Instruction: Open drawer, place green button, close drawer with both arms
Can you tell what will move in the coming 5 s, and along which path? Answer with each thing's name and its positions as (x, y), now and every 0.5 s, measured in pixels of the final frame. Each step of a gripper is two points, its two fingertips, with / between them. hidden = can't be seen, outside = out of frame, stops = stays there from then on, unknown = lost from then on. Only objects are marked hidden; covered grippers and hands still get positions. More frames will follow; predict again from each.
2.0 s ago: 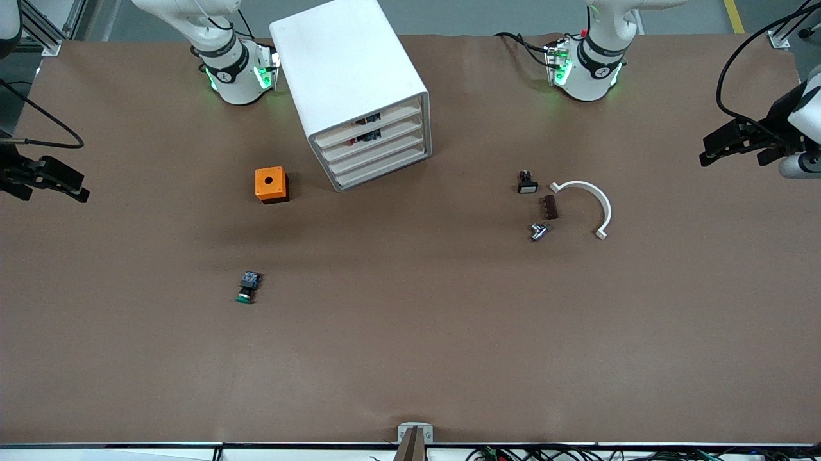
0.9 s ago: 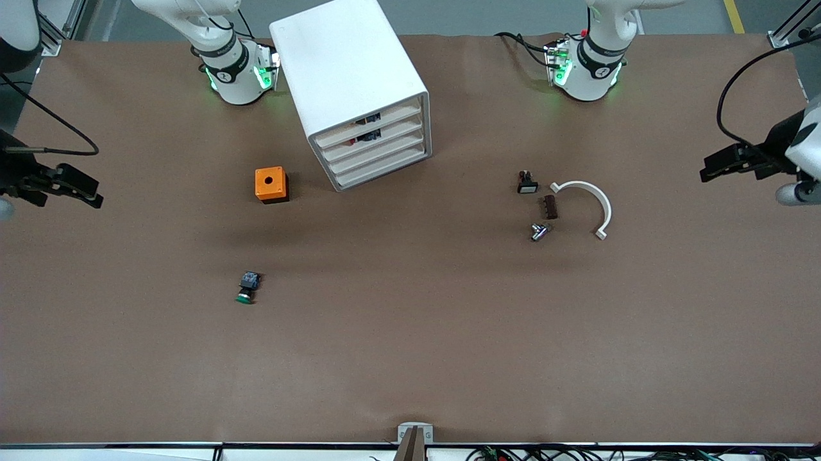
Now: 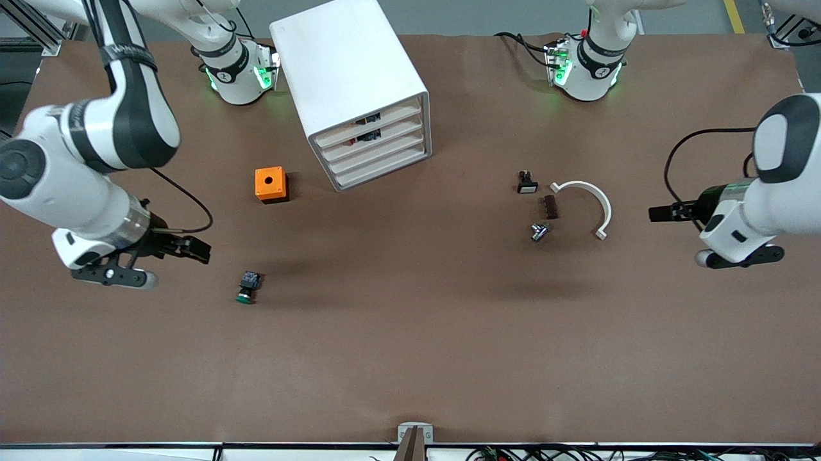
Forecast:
green push button: (249, 287) (249, 287) (249, 287) (249, 287) (249, 287) (249, 287) (249, 287) (249, 288) (247, 283) (253, 273) (266, 259)
robot's left gripper: (651, 214)/(694, 208) (587, 214)/(623, 195) (535, 220)/(560, 189) (498, 220)/(511, 185) (465, 213)/(475, 180) (443, 209)/(447, 180) (421, 198)/(422, 171) (412, 189)/(412, 164) (400, 166)/(400, 146) (398, 153)/(398, 138) (394, 137)/(394, 131)
robot's right gripper: (164, 254)/(205, 259) (200, 265)/(236, 272) (221, 274)/(254, 282) (234, 275)/(265, 284) (234, 275)/(265, 284) (243, 276)/(257, 280) (243, 276)/(257, 280) (246, 273)/(260, 278) (248, 263)/(262, 269) (262, 254)/(276, 262) (274, 237)/(288, 247)

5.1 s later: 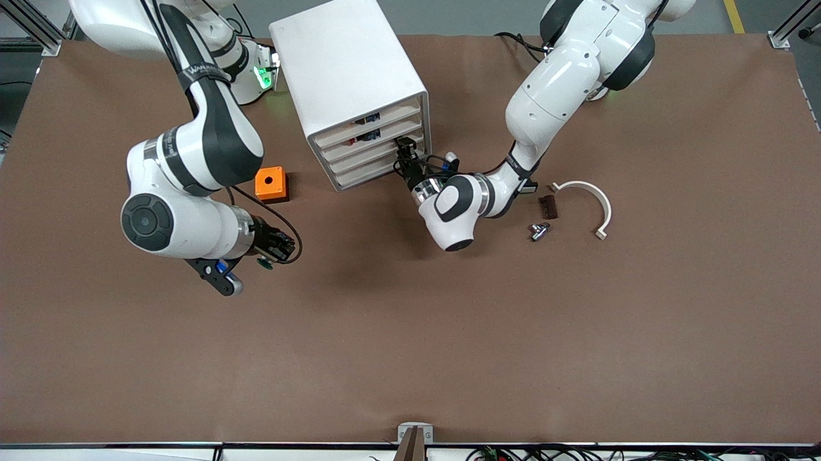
green push button: (268, 256) (289, 236) (320, 215) (353, 199) (373, 193) (381, 191) (387, 191) stops
white cabinet drawer: (363, 123) (367, 132) (376, 154) (380, 163) stops
robot's left gripper: (394, 137)/(394, 132) (400, 147)/(400, 145) (414, 174)/(414, 171) (417, 188)/(417, 176) (420, 211)/(428, 184) (425, 225)/(444, 196) (435, 246)/(458, 220) (426, 256)/(453, 233) (420, 259)/(448, 239) (410, 254)/(440, 236) (401, 242)/(431, 227)
robot's right gripper: (277, 234)/(290, 245) (302, 213)/(313, 226) (331, 194)/(340, 208) (369, 180)/(377, 195) (383, 176)/(390, 190) (389, 178)/(395, 191) (395, 178)/(401, 191) (396, 177)/(402, 190) (392, 171)/(403, 199) (351, 188)/(372, 219) (281, 204)/(311, 231)

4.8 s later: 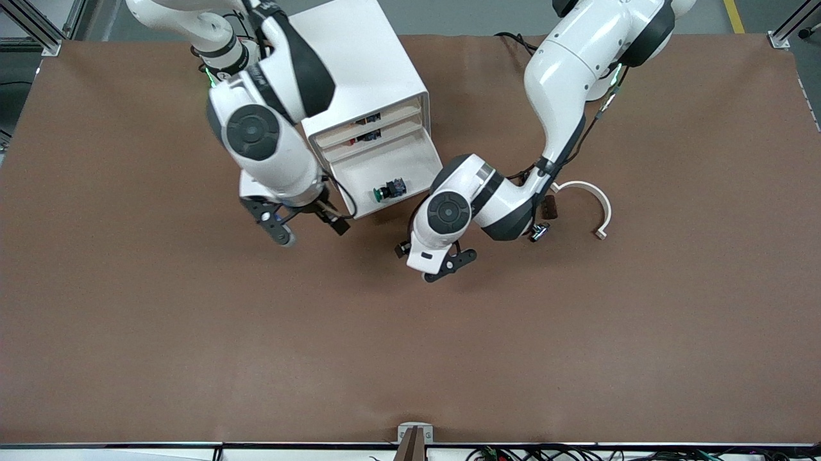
green push button: (390, 191) (390, 191) (390, 191) (383, 177) (377, 162) (372, 151) stops
white cabinet drawer: (380, 163) (380, 163) (380, 163) (374, 148) (368, 134) (363, 123) stops
robot's left gripper: (406, 249)/(437, 233) (394, 231)/(425, 217) (382, 213)/(413, 199) (377, 203)/(406, 187) (366, 185)/(394, 169) (362, 173)/(390, 156) (362, 172)/(390, 155) (371, 189)/(399, 171) (440, 209)/(475, 191) (562, 187)/(605, 176) (672, 148)/(718, 146)
robot's right gripper: (312, 198)/(340, 226) (231, 211)/(264, 236) (145, 211)/(183, 228) (71, 209)/(116, 215) (44, 196)/(95, 199) (15, 189)/(74, 190) (7, 181)/(65, 182) (4, 174)/(58, 175) stops

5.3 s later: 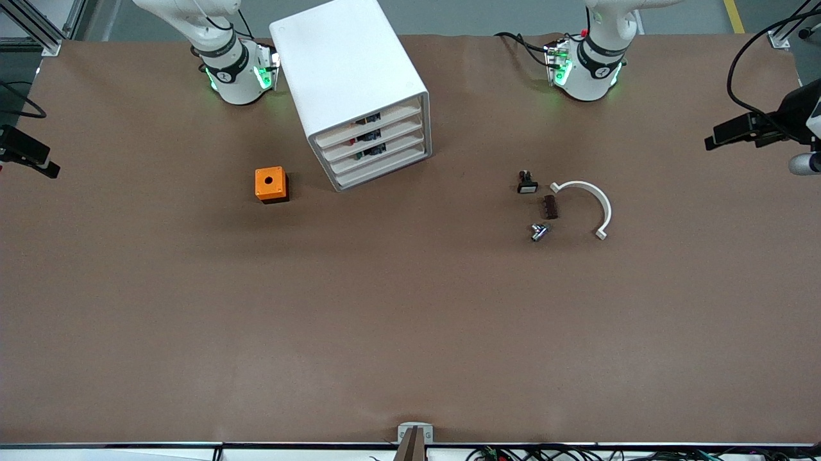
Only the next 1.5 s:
robot's left gripper: (708, 146)/(754, 143) (716, 163)/(766, 160) stops

